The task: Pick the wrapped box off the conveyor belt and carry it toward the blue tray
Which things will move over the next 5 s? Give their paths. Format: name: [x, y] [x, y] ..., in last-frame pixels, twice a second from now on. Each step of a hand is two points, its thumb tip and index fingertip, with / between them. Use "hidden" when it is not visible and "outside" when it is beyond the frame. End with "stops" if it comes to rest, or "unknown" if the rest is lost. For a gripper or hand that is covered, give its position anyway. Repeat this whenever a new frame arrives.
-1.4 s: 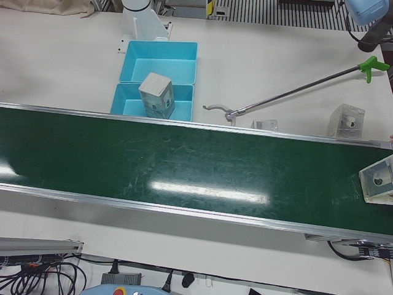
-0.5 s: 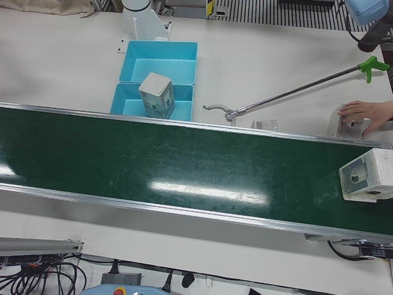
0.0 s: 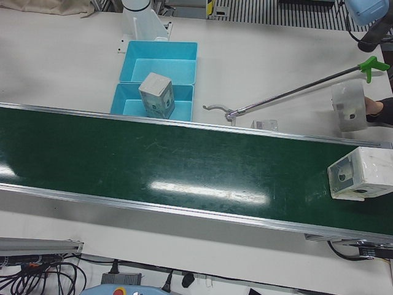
large white plastic-wrapped box: [362, 173] [351, 172] [340, 170] [329, 168] [315, 167] [302, 165] [289, 164] [277, 162] [264, 161] [251, 159] [239, 158]
grey plastic-wrapped box: [349, 106] [352, 109] [356, 111] [359, 113] [362, 111] [374, 119] [370, 119] [352, 109] [342, 103] [336, 99] [331, 94]
human hand on the right: [362, 112]/[349, 101] [360, 109]/[343, 107] [358, 106]/[336, 113] [356, 103]/[330, 120] [355, 100]/[326, 112] [362, 106]/[343, 119] [363, 105]/[348, 121] [357, 96]/[336, 111] [353, 96]/[334, 106] [351, 102]/[337, 104] [348, 109]/[340, 102]

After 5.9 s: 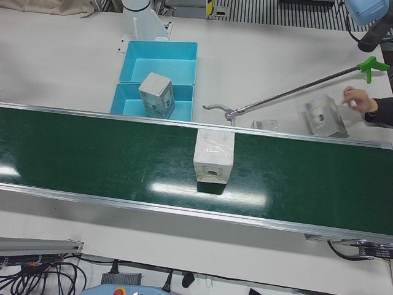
large white plastic-wrapped box: [214, 155] [201, 154] [188, 153] [176, 151] [163, 150] [151, 149] [139, 147] [128, 146] [116, 144] [104, 143] [93, 142]
grey plastic-wrapped box: [326, 119] [320, 119] [313, 120] [307, 121] [301, 120] [295, 119] [292, 118] stops
left robot hand: outside outside outside [12, 93]/[0, 147] [13, 96]/[0, 150] [14, 99]/[0, 153] [13, 100]/[0, 155] [13, 102]/[0, 156] [14, 102]/[0, 156] [20, 104]/[5, 157] [30, 107]/[13, 157]
human hand on the right: [351, 108]/[342, 103] [347, 110]/[340, 109] [343, 113]/[338, 115] [340, 116]/[336, 120] [341, 120]/[333, 121] [342, 124]/[330, 123] stops

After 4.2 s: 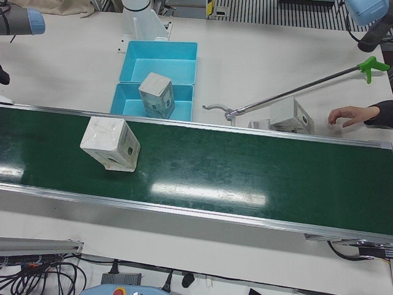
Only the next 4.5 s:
large white plastic-wrapped box: [111, 144] [100, 143] [88, 141] [77, 140] [66, 138] [61, 131] [57, 123] [56, 109] [70, 68] [95, 70]
grey plastic-wrapped box: [292, 117] [292, 117] [292, 117] [292, 117] [292, 117] [291, 117] [291, 117] [293, 117] [303, 116] [366, 75]
left robot hand: [14, 103]/[0, 156] [24, 105]/[8, 157] [34, 108]/[16, 158] [43, 110]/[26, 159] [52, 111]/[37, 161] [47, 104]/[34, 145] [42, 97]/[31, 129] [43, 83]/[33, 109] [65, 38]/[52, 73] [85, 45]/[84, 77]
human hand on the right: [343, 127]/[330, 124] [343, 127]/[330, 124] [343, 127]/[330, 124] [343, 127]/[330, 124] [343, 127]/[330, 124] [333, 129]/[321, 119] [323, 131]/[313, 115] [317, 131]/[308, 111] [327, 121]/[317, 111] [370, 83]/[359, 96]

